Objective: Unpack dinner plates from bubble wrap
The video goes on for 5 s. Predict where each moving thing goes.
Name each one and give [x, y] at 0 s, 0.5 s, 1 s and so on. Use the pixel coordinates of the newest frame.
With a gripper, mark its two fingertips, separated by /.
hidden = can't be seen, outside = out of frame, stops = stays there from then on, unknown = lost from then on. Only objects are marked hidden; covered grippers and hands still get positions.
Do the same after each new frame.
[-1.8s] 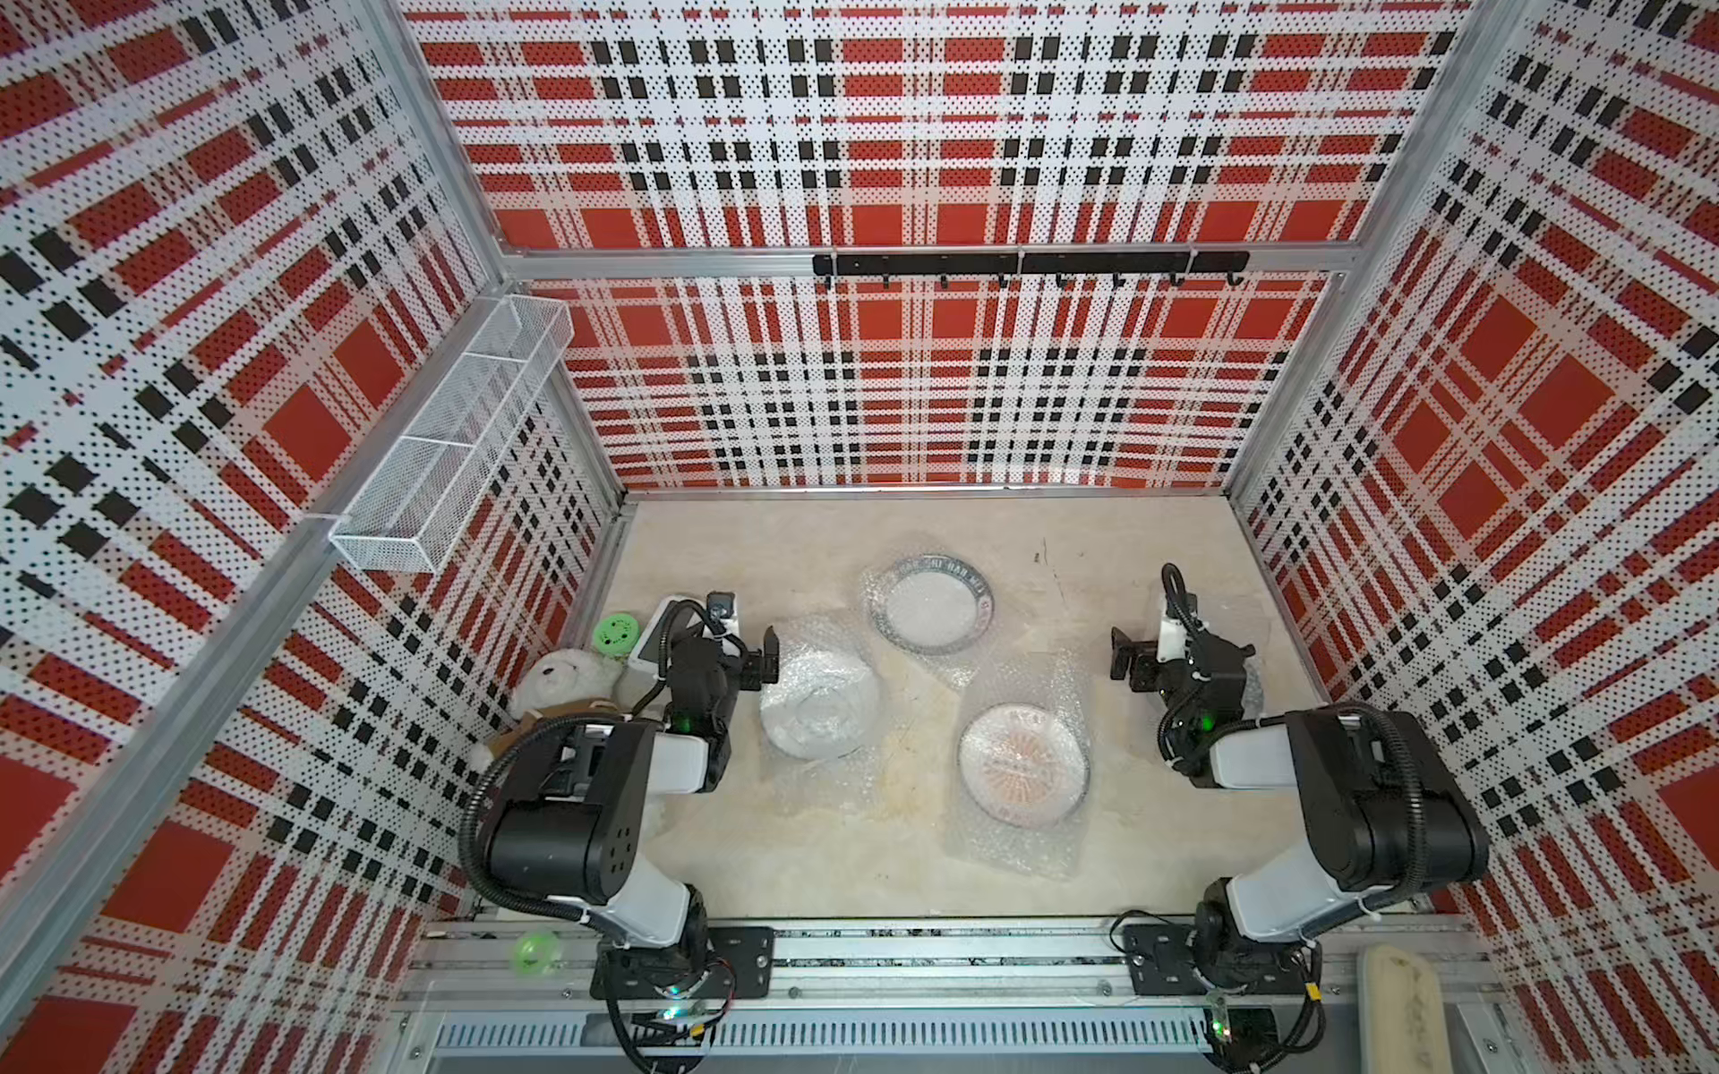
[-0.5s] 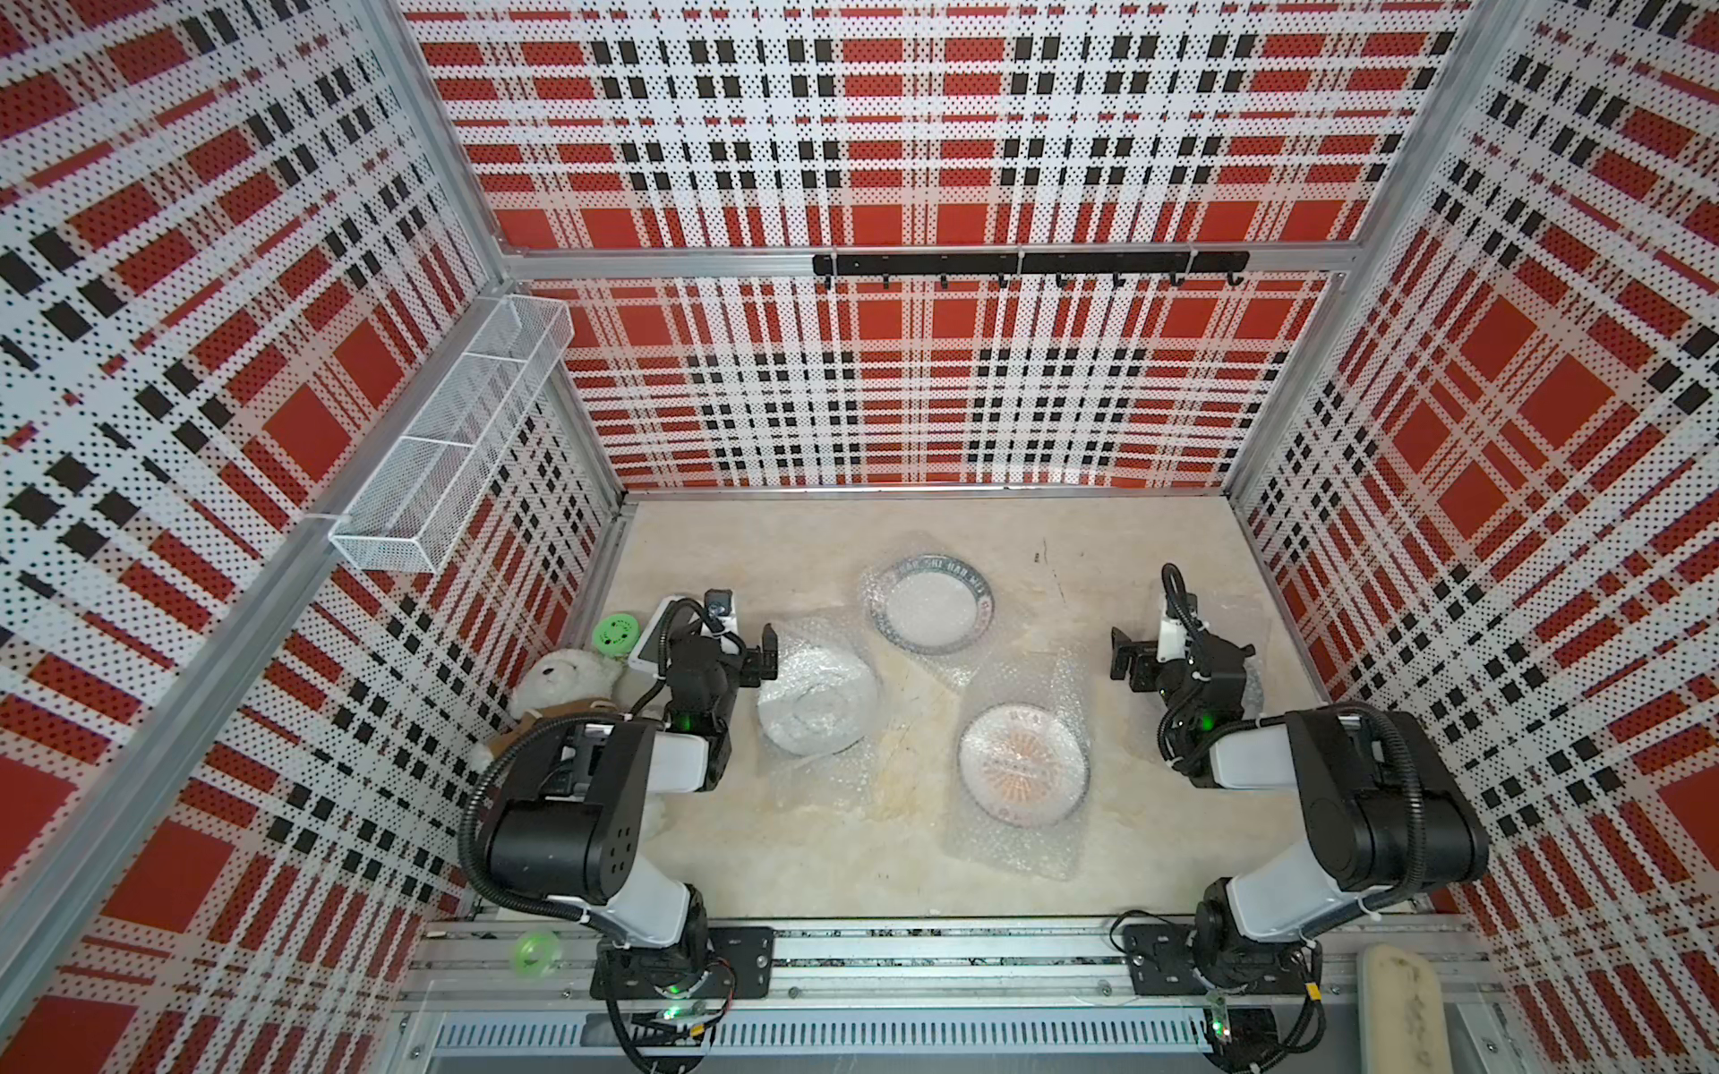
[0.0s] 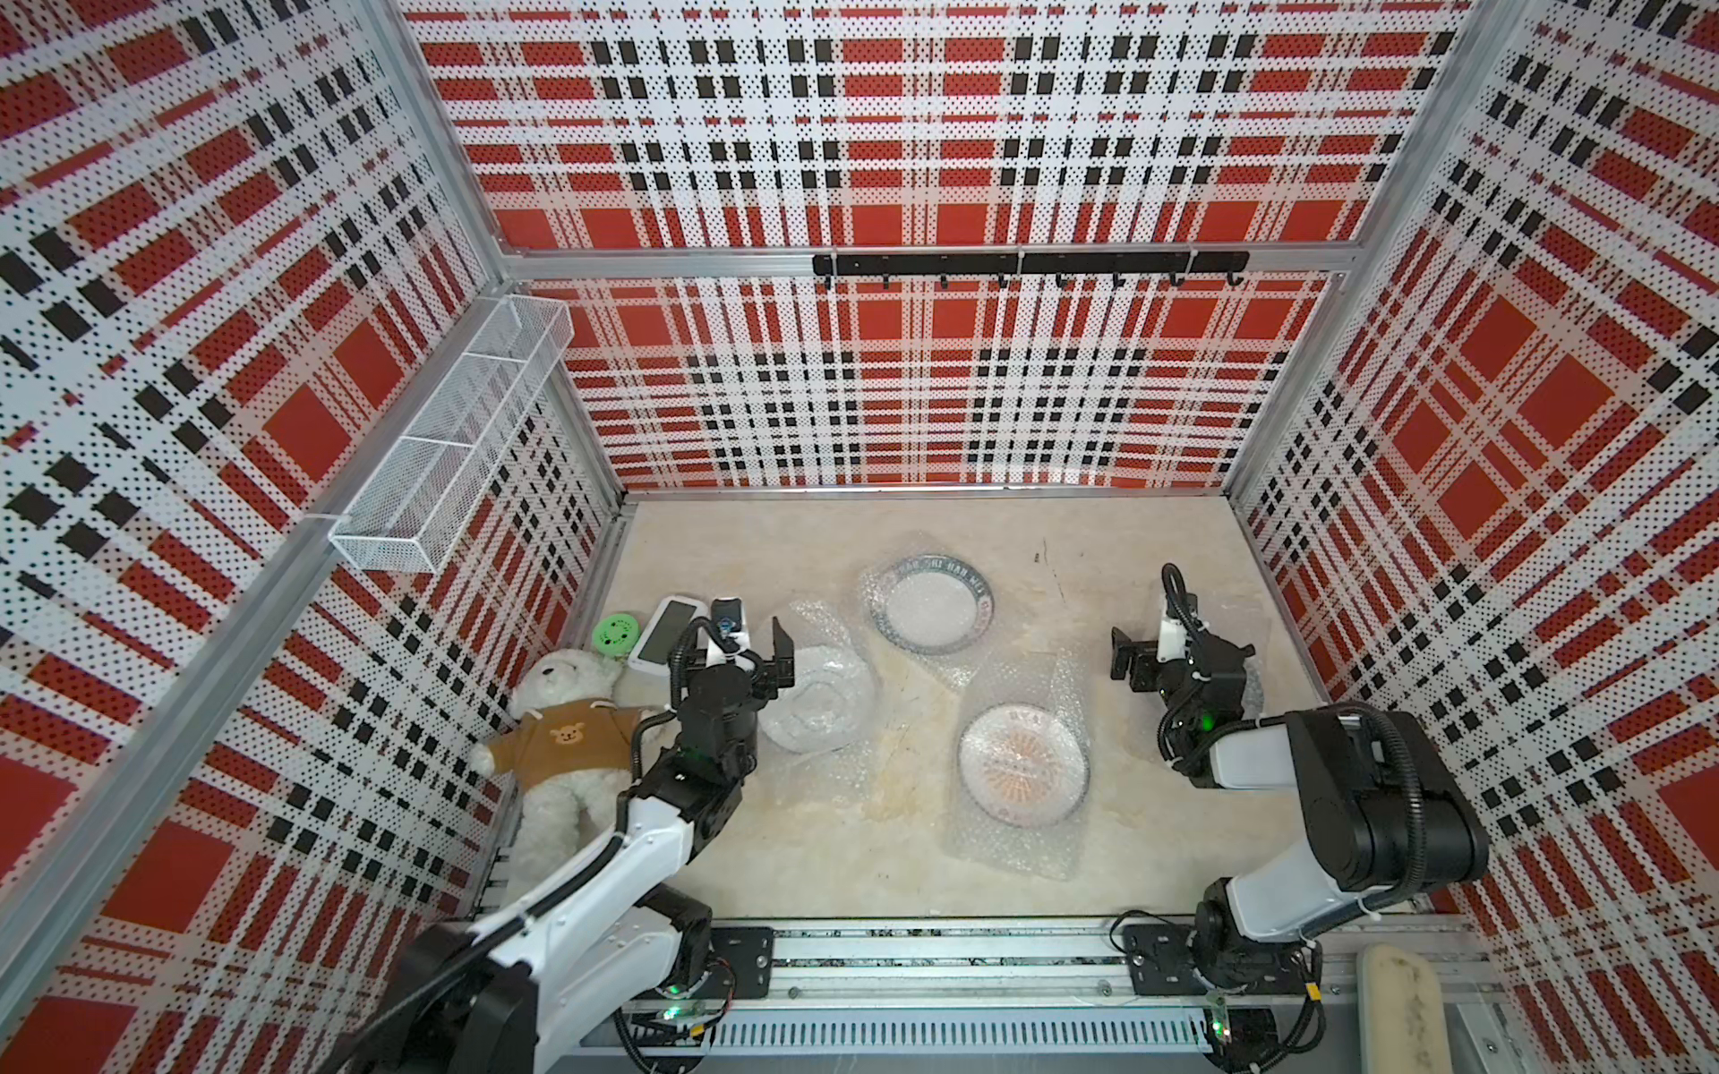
white plate with orange sunburst pattern: [1021, 765] [1021, 765] [1020, 765] [1019, 765] [1012, 761] [988, 744] stops
robot's left gripper: [696, 625]/[774, 621] [694, 639]/[756, 607] [823, 653]/[880, 643] [929, 775]/[983, 782] [938, 769]/[974, 763] [904, 773]/[933, 763] [957, 744]/[972, 743] [964, 764]/[967, 764] stops
robot's right gripper: [1112, 630]/[1175, 627] [1166, 576]/[1234, 592] [1123, 613]/[1184, 638] [1041, 751]/[1097, 769] [1023, 751]/[1074, 775] [997, 716]/[1043, 739] [1025, 680]/[1083, 694] [994, 749]/[1043, 752] [986, 751]/[1025, 748] [1000, 761]/[1026, 757] [1014, 756]/[1015, 756]

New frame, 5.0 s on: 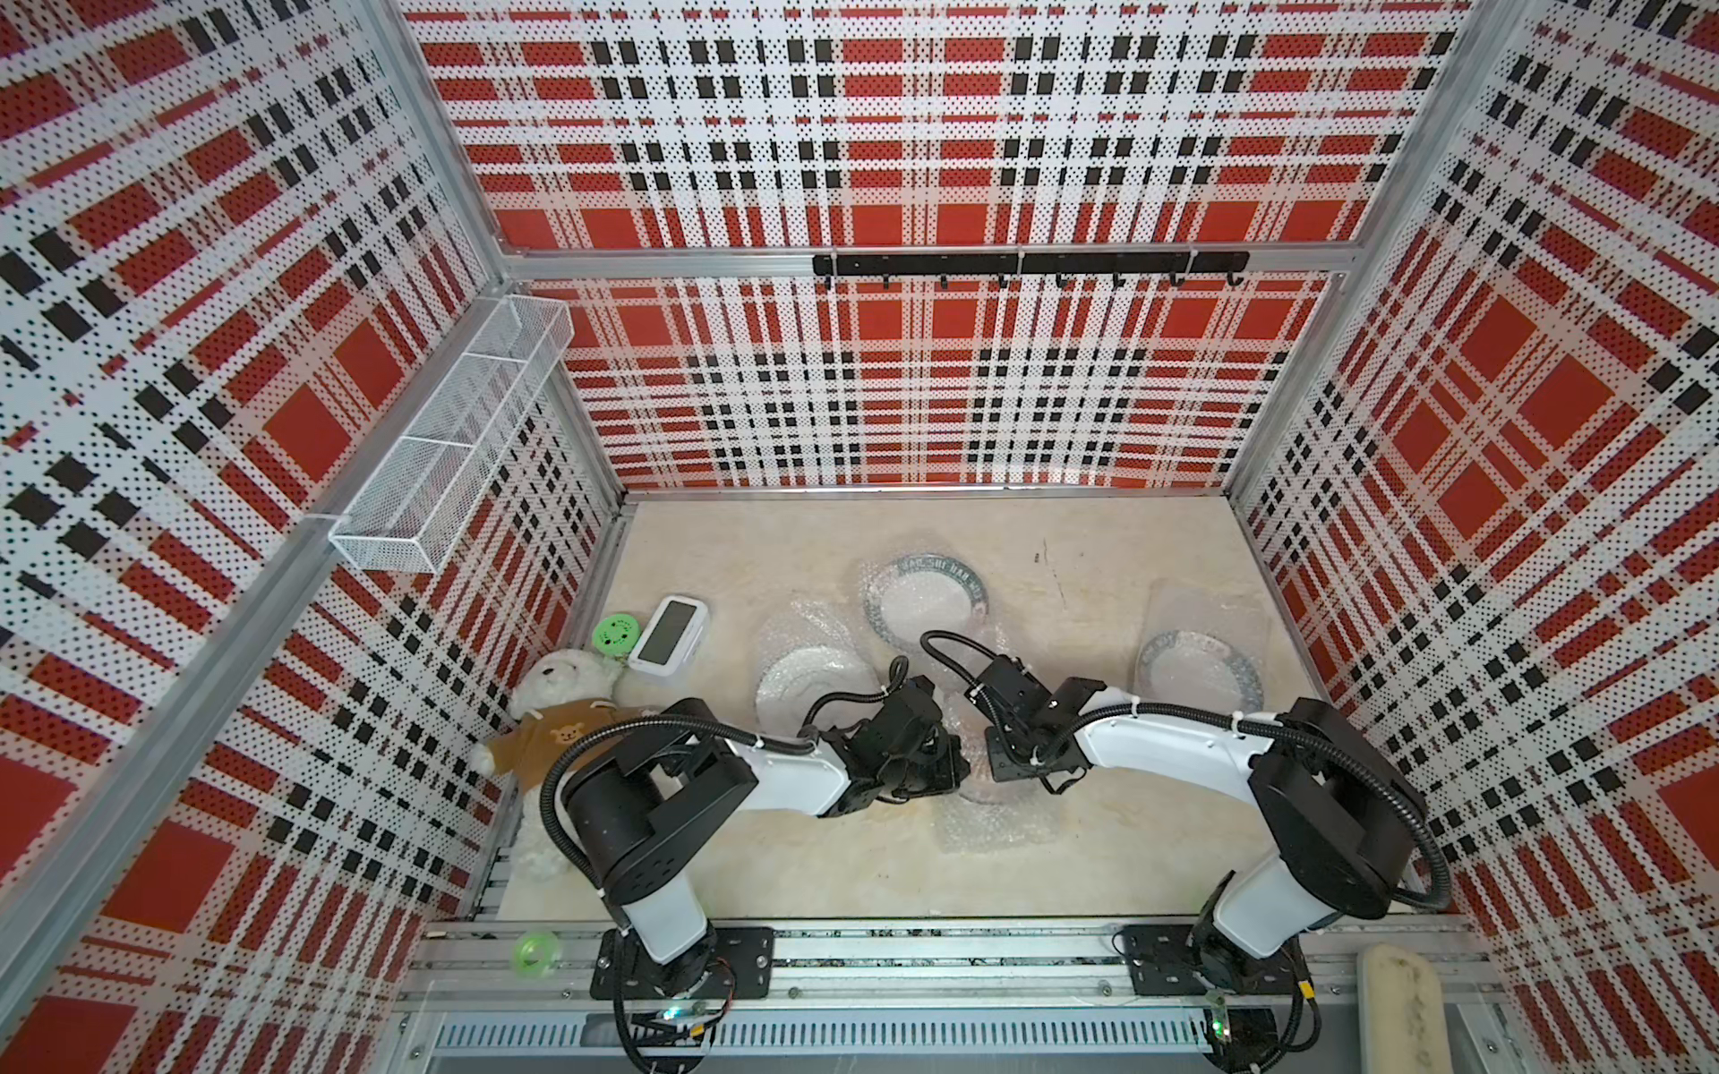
robot's left gripper: [965, 771]/[968, 770] [966, 769]/[969, 768] [965, 767]/[968, 767] [966, 765]/[968, 765] [1011, 755]/[1014, 755] [1010, 765]/[1012, 764] stops
robot's right gripper: [1014, 756]/[1015, 756] [1022, 741]/[1023, 741] [1037, 725]/[1039, 725] [1050, 718]/[1051, 718] [1039, 720]/[1040, 720] [1034, 724]/[1035, 724] [1038, 710]/[1040, 710] [1067, 695]/[1078, 697] [1056, 688]/[1101, 693] [1004, 716]/[1053, 710] [1032, 710]/[1037, 709]

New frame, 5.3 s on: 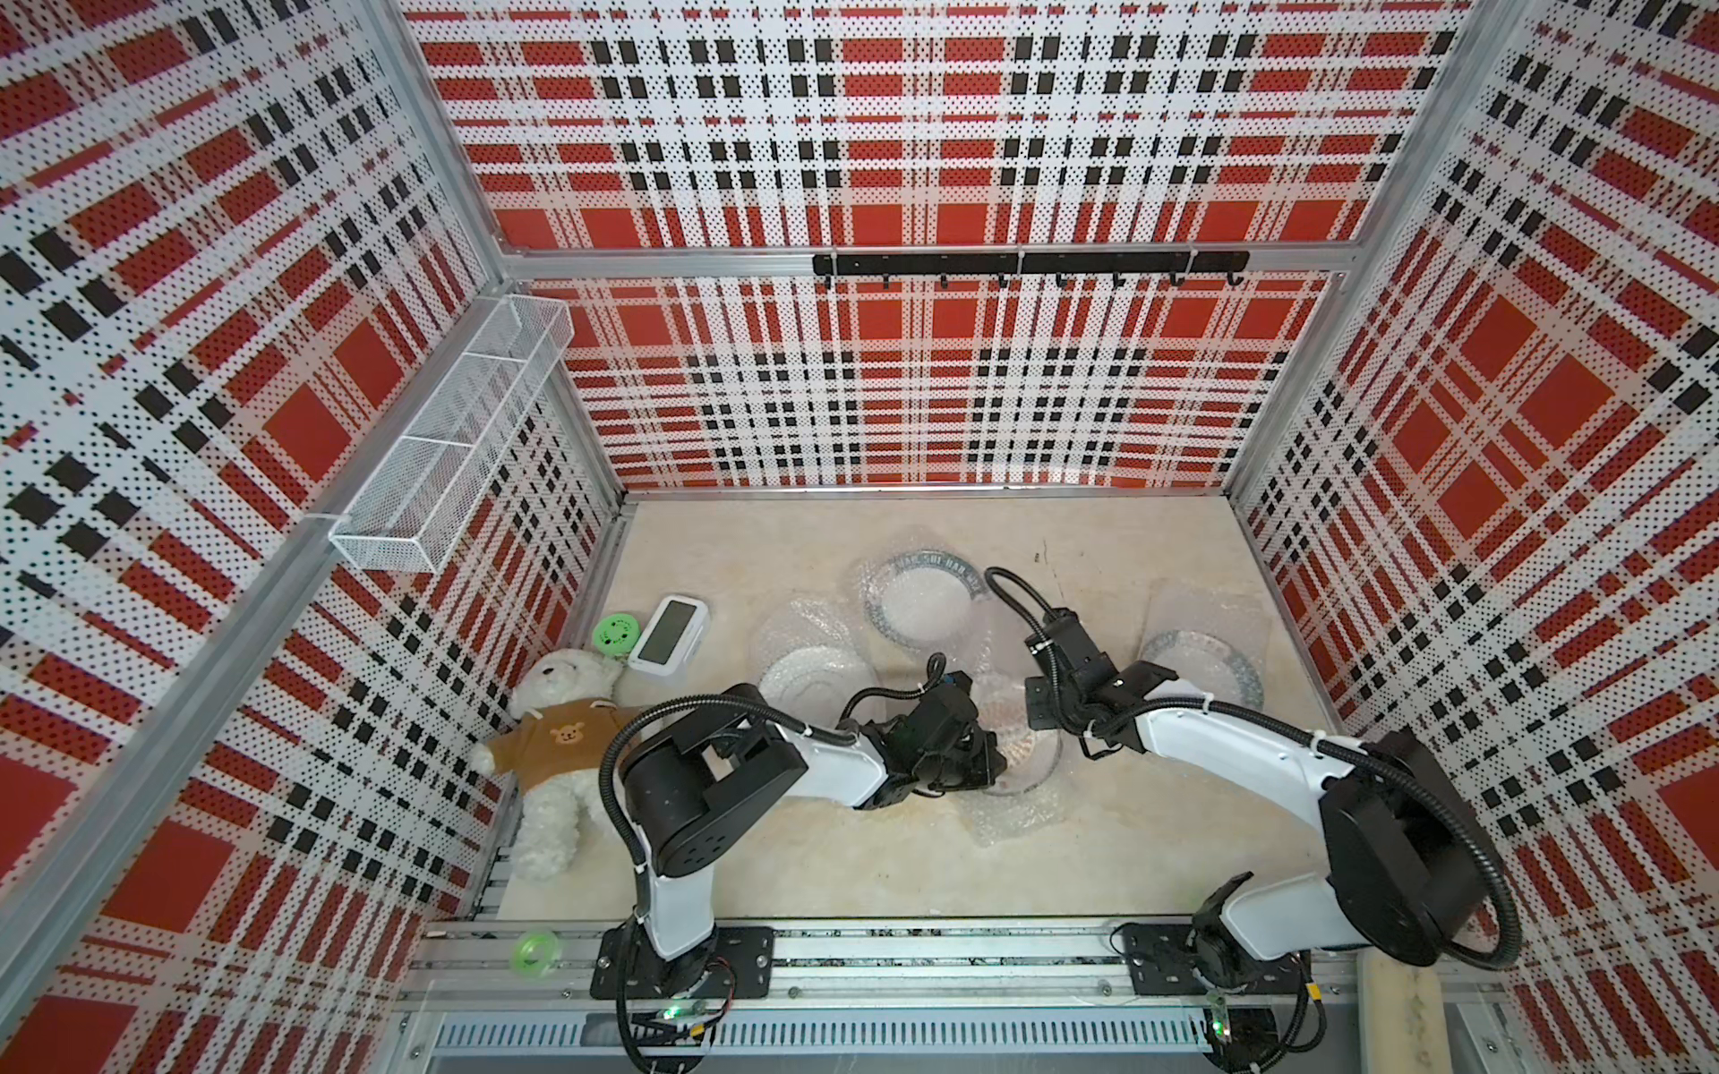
white plate with orange sunburst pattern: [999, 736] [1002, 736] [1001, 736] [1000, 736] [999, 736] [988, 724] [978, 710] [982, 704] [986, 698] [975, 690] [964, 682]
clear bubble wrap sheet: [1010, 722] [1015, 725] [1013, 725] [1011, 725] [1010, 725] [997, 716] [984, 705] [986, 700] [988, 695] [982, 690] [975, 685]
robot's left gripper: [998, 767]/[1001, 767] [997, 767]/[1000, 766] [995, 777]/[1005, 776] [913, 762]/[961, 750] [937, 760]/[962, 752] [954, 741]/[957, 739] [924, 719]/[927, 717] [930, 706]/[932, 703] [932, 718]/[934, 715] [928, 720]/[930, 718] [912, 703]/[914, 700]
robot's right gripper: [1048, 696]/[1049, 696] [1072, 709]/[1099, 713] [1084, 669]/[1135, 681] [1004, 697]/[1062, 700] [1005, 701]/[1061, 707] [1017, 703]/[1072, 714] [1024, 687]/[1077, 697] [1044, 629]/[1097, 636] [1052, 706]/[1068, 709] [1072, 707]/[1073, 707] [1070, 719]/[1071, 719]

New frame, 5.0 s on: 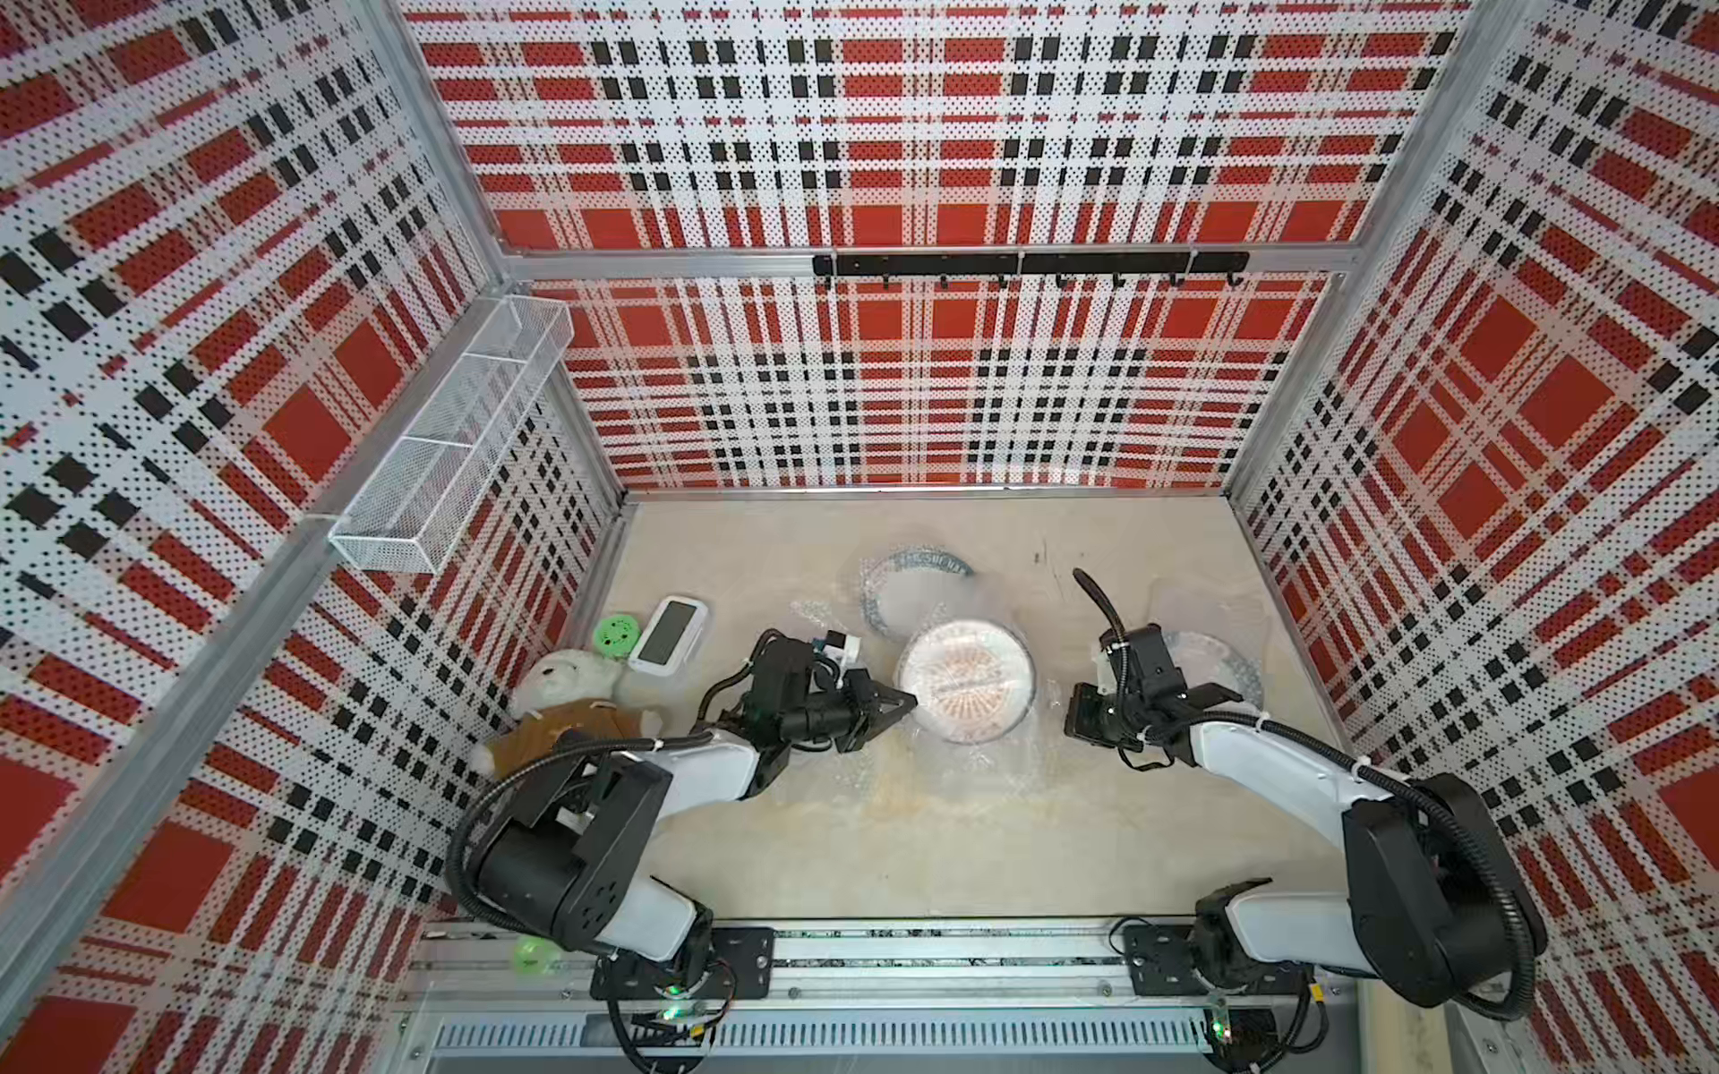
white plate with orange sunburst pattern: [964, 682] [962, 666] [991, 685] [994, 685] [997, 688] [999, 681] [1013, 626] [1027, 601] [1036, 634] [1021, 690] [1014, 702]
clear bubble wrap sheet: [975, 685] [970, 671] [997, 687] [999, 688] [999, 691] [1001, 685] [1008, 637] [1012, 611] [1015, 633] [988, 671] [968, 684]
robot's left gripper: [912, 703]/[914, 700] [908, 692]/[910, 690] [935, 702]/[937, 700] [939, 700]/[941, 698] [942, 703]/[944, 701] [934, 706]/[950, 690] [918, 730]/[963, 745] [891, 708]/[951, 730] [862, 650]/[920, 650] [860, 590]/[930, 601] [822, 625]/[881, 615]
robot's right gripper: [1070, 719]/[1071, 719] [1075, 703]/[1114, 718] [1065, 645]/[1100, 655] [1044, 673]/[1058, 678] [1046, 681]/[1049, 683] [1050, 684]/[1051, 685] [1065, 620]/[1067, 621] [1084, 603]/[1085, 604] [1098, 628]/[1100, 630] [1074, 685]/[1076, 686] [1059, 698]/[1061, 699]

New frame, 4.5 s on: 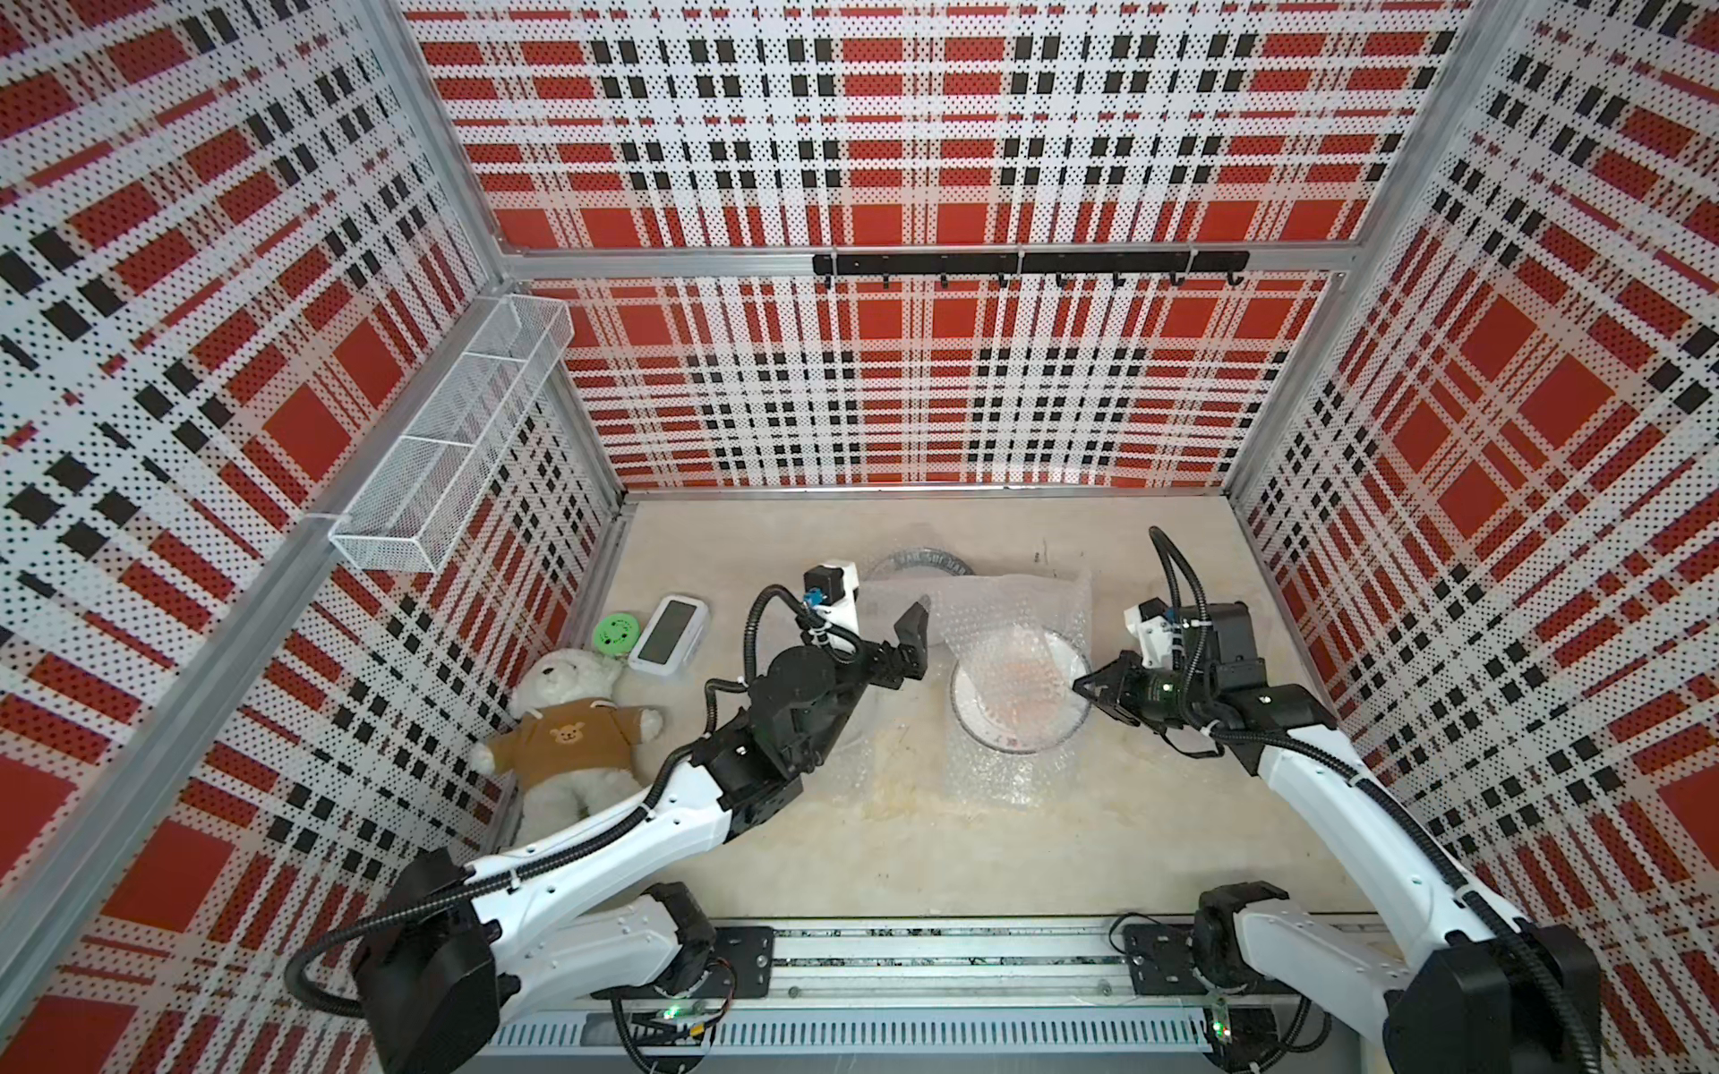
white plate with orange sunburst pattern: [1021, 690] [1014, 702] [1007, 713] [1002, 722] stops
clear bubble wrap sheet: [988, 671] [968, 684] [948, 696] [930, 706] [919, 703] [922, 704] [935, 708] [969, 714] [981, 714] [989, 714] [998, 715]
robot's left gripper: [860, 590]/[930, 601] [822, 625]/[881, 615] [799, 676]/[839, 644] [784, 689]/[807, 646] [771, 678]/[782, 632] [795, 667]/[798, 656] [824, 661]/[825, 659] [937, 678]/[939, 678] [995, 742]/[997, 742] stops
robot's right gripper: [1074, 685]/[1076, 686] [1059, 698]/[1061, 699] [1052, 715]/[1054, 716] [1050, 717]/[1051, 718] [1046, 716]/[1048, 717] [1043, 714]/[1052, 719] [1031, 696]/[1059, 714] [1084, 616]/[1129, 644] [1018, 675]/[1065, 692] [991, 692]/[1032, 703] [1016, 695]/[1017, 696]

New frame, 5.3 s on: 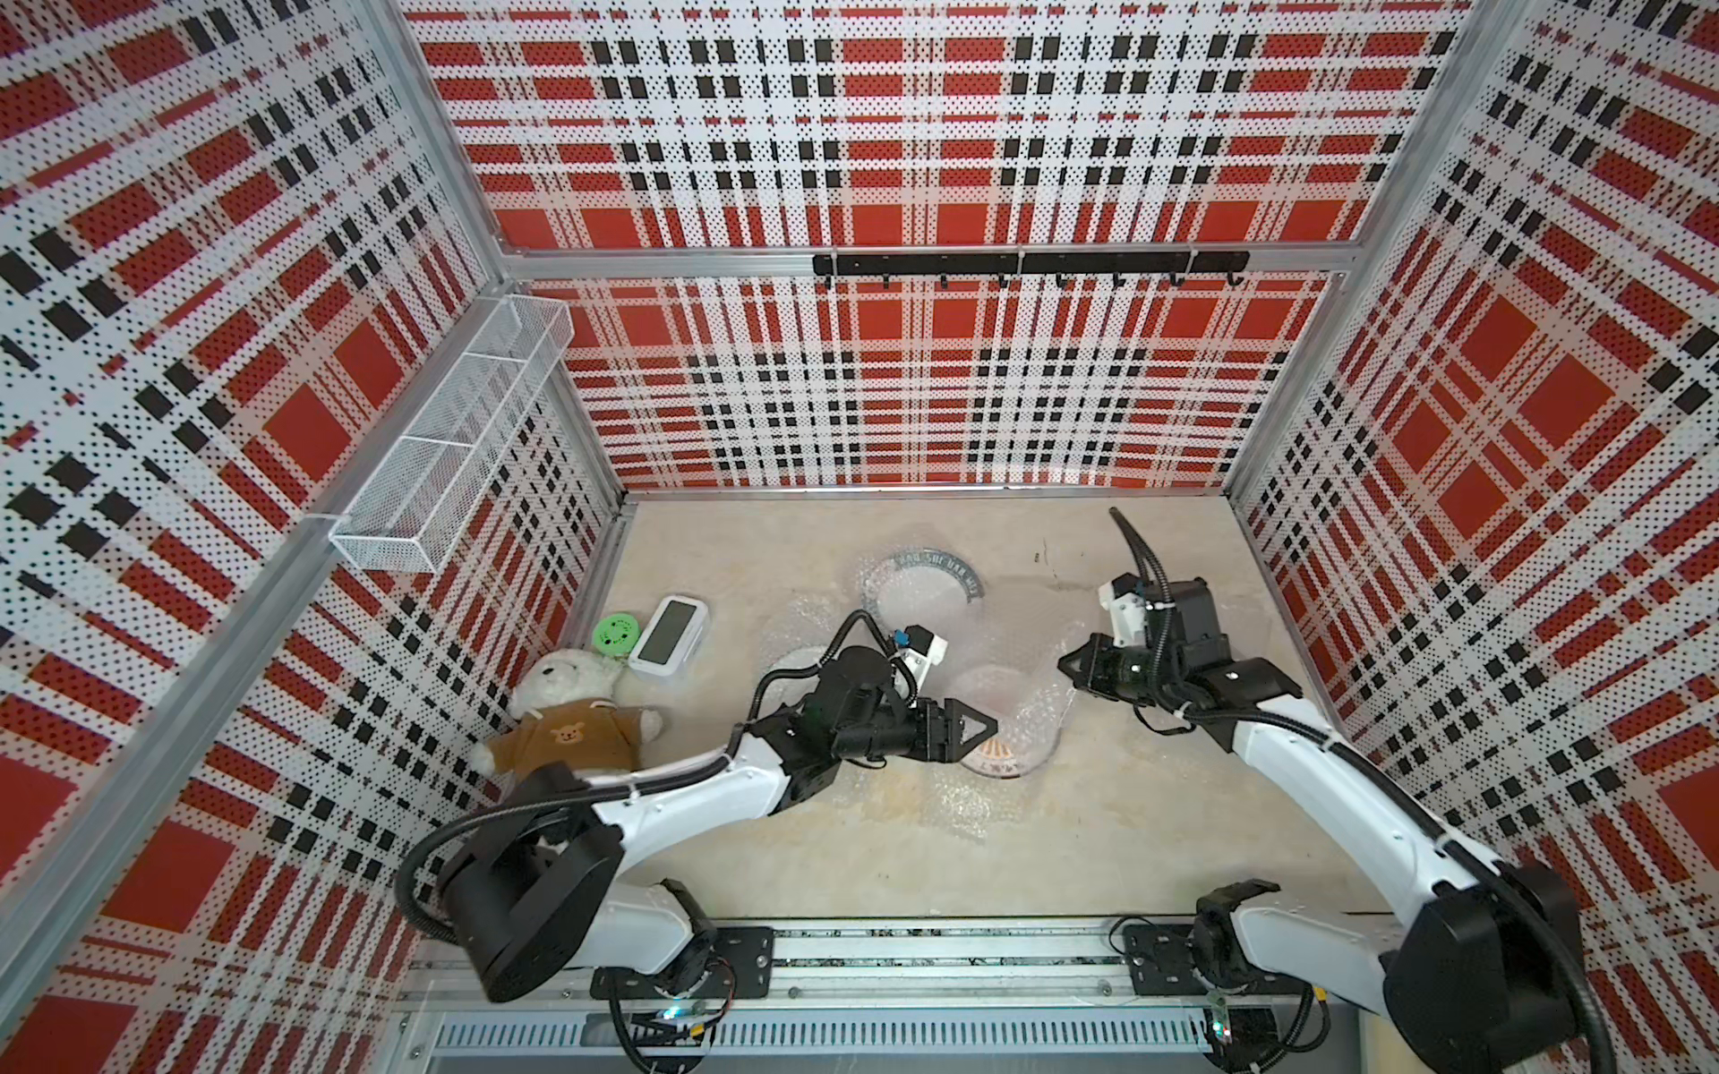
clear bubble wrap sheet: [1007, 717] [1065, 703] [1097, 742] [1117, 783] [1117, 793] [1113, 773] [1159, 712] [1169, 711] [1138, 734] [1124, 745] [1120, 754]
robot's left gripper: [963, 723]/[996, 728] [921, 728]/[965, 741] [937, 765]/[985, 794] [938, 788]/[978, 807] [944, 794]/[976, 809] [944, 793]/[974, 806] [942, 796]/[971, 806] [939, 796]/[969, 804] [941, 786]/[979, 795] [963, 808]/[1000, 817] [942, 793]/[973, 796]
robot's right gripper: [1060, 664]/[1061, 664] [1136, 705]/[1156, 724] [1149, 661]/[1200, 693] [1025, 713]/[1082, 719] [1019, 735]/[1063, 739] [1052, 721]/[1058, 722] [1187, 678]/[1188, 679] [1210, 656]/[1263, 692] [1061, 653]/[1119, 663] [1015, 692]/[1064, 709] [1053, 688]/[1103, 713]

